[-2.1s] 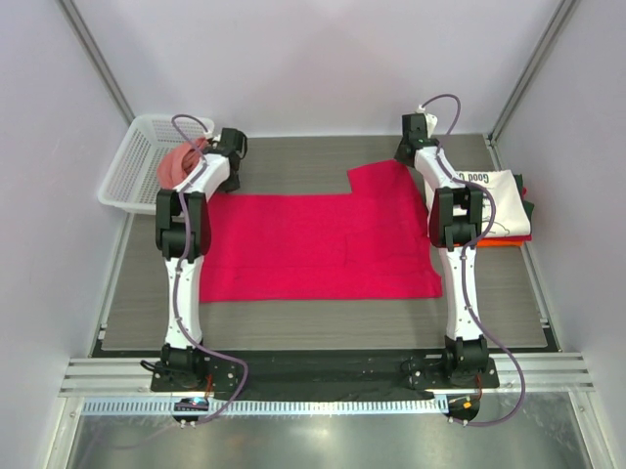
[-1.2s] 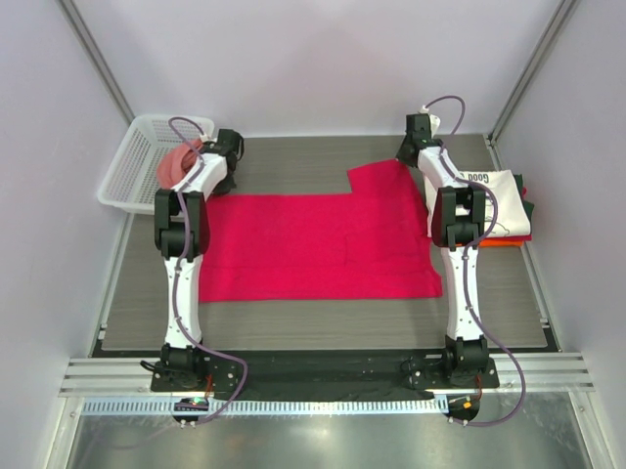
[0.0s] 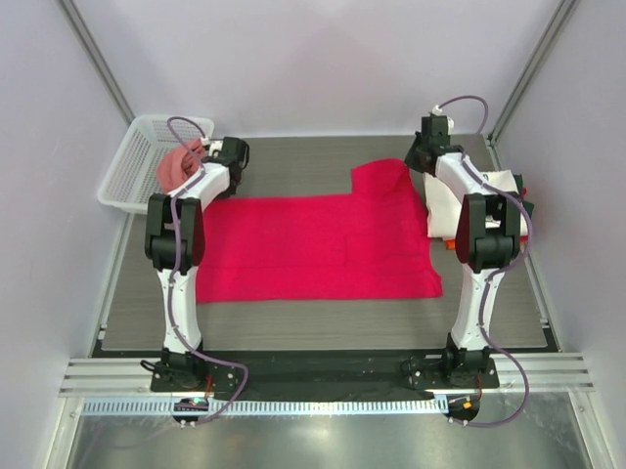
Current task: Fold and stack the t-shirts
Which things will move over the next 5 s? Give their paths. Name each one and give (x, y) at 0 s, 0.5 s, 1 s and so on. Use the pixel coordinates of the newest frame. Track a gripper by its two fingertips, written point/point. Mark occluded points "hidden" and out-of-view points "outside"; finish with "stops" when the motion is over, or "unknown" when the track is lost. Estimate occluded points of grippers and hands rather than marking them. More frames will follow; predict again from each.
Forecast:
red t-shirt: (322, 242) (321, 244) (320, 247) (319, 254) (318, 259) stops
robot's left gripper: (211, 198)/(211, 198) (209, 196)/(209, 196) (206, 203)/(206, 203) (204, 214)/(204, 214) (201, 221)/(201, 221) (201, 231)/(201, 231) (197, 252)/(202, 250) (210, 241)/(221, 236) (285, 213)/(300, 209) (336, 232)/(349, 230) (361, 234)/(372, 233)
robot's right gripper: (408, 164)/(408, 164) (413, 169)/(413, 169) (419, 176)/(419, 176) (426, 194)/(426, 194) (433, 210)/(433, 210) (437, 227)/(437, 227) (435, 257)/(439, 260) (415, 249)/(429, 256) (386, 232)/(401, 238) (376, 239)/(387, 243) (377, 263)/(378, 263)

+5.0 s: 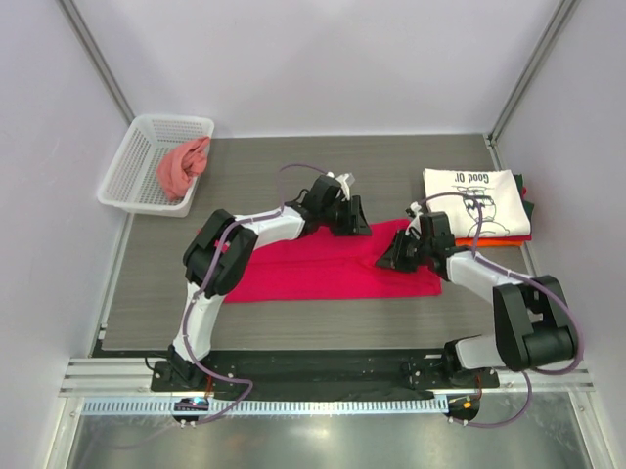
red t-shirt: (318, 262) (318, 262) (318, 262) (315, 259) (297, 245) (286, 235) (285, 235) (287, 232) (297, 223) (300, 221) (303, 221)
robot's left gripper: (361, 235)/(372, 234) (367, 238)/(378, 238) (352, 243)/(364, 243) (342, 240)/(354, 239) (293, 208)/(311, 204) (272, 246)/(291, 245) (269, 276)/(285, 280) (258, 293)/(274, 297) (267, 303)/(280, 307) (267, 309)/(275, 312) (277, 314)/(277, 314)
robot's right gripper: (376, 264)/(378, 265) (372, 272)/(383, 276) (412, 264)/(421, 269) (419, 281)/(429, 290) (412, 260)/(422, 268) (374, 180)/(393, 193) (373, 205)/(387, 215) (377, 197)/(377, 197) (380, 172)/(381, 172) stops

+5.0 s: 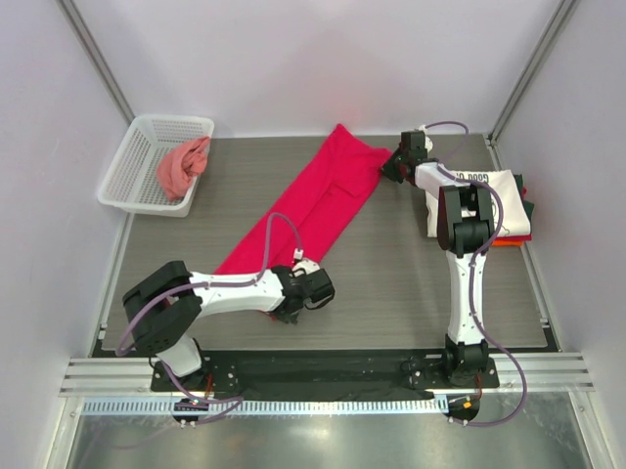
red t-shirt: (303, 221) (327, 239) (333, 242) (333, 242) (333, 242) (333, 242) (333, 242) (332, 233) (331, 211) (331, 203) (330, 201)
robot's left gripper: (279, 315)/(279, 315) (363, 338)/(363, 339) (344, 309)/(371, 320) (275, 303)/(302, 303) (277, 330)/(295, 329) (288, 332)/(298, 331) (290, 335)/(298, 334) (301, 315)/(301, 315) (299, 239)/(299, 239) (295, 214)/(295, 214) (296, 198)/(297, 197)
robot's right gripper: (380, 171)/(380, 172) (366, 167)/(367, 167) (352, 156)/(366, 165) (365, 208)/(381, 214) (381, 307)/(393, 310) (374, 332)/(383, 335) (377, 335)/(378, 335) (374, 306)/(375, 306) (378, 237)/(379, 237) (367, 207)/(368, 207) (366, 194)/(367, 195)

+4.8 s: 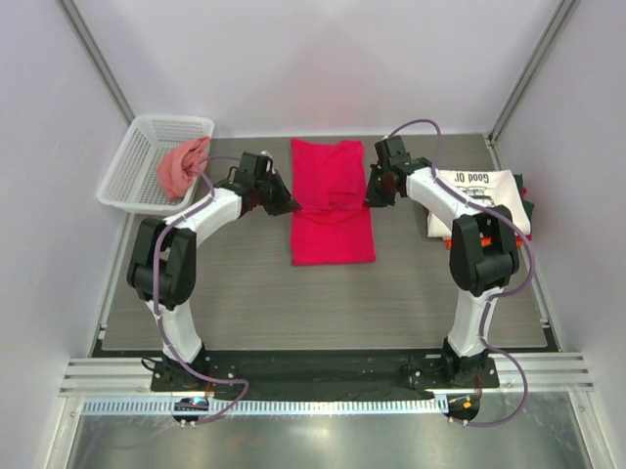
red t-shirt: (331, 202) (330, 199) (330, 199) (330, 199) (330, 200) (333, 208) (335, 214) (335, 214) (336, 223) stops
robot's left gripper: (300, 207)/(300, 207) (288, 202)/(306, 187) (287, 246)/(303, 236) (290, 249)/(301, 242) (297, 246)/(298, 245) (297, 256)/(299, 255) (292, 274)/(305, 268) (301, 273)/(301, 273) (303, 278)/(303, 278) (297, 259)/(297, 259) (299, 220)/(299, 220)
robot's right gripper: (367, 205)/(367, 205) (354, 187)/(377, 194) (367, 240)/(381, 245) (367, 247)/(370, 248) (368, 246)/(368, 246) (373, 263)/(374, 264) (370, 269)/(382, 274) (373, 272)/(373, 272) (380, 273)/(380, 273) (386, 245)/(386, 245) (377, 209)/(377, 209)

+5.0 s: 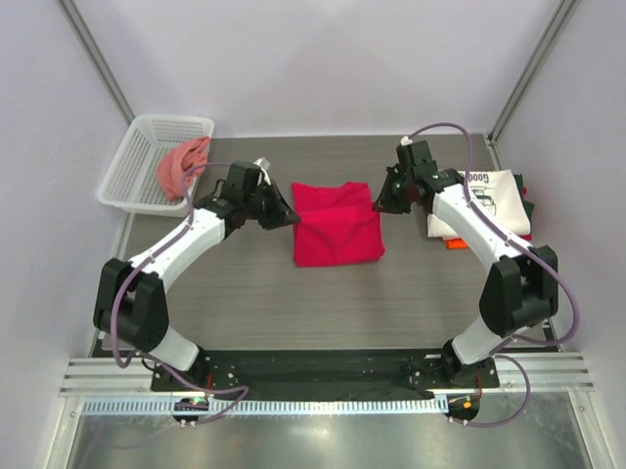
red t-shirt: (336, 225) (335, 220) (335, 218) (334, 217) (334, 216) (349, 228) (451, 204) (474, 207) (477, 203) stops
robot's left gripper: (299, 220)/(299, 220) (292, 187)/(307, 176) (286, 202)/(306, 188) (296, 201)/(304, 196) (303, 192)/(303, 192) (319, 203)/(319, 203) (418, 195)/(418, 195) (451, 190)/(451, 190) (445, 169)/(445, 168) (387, 183)/(413, 175) (274, 136)/(298, 118)
robot's right gripper: (377, 208)/(377, 208) (362, 172)/(382, 181) (360, 187)/(378, 193) (357, 188)/(369, 192) (360, 190)/(360, 190) (375, 195)/(375, 195) (482, 157)/(483, 157) (519, 174)/(519, 175) (520, 162)/(520, 163) (489, 144)/(513, 162) (398, 128)/(426, 140)

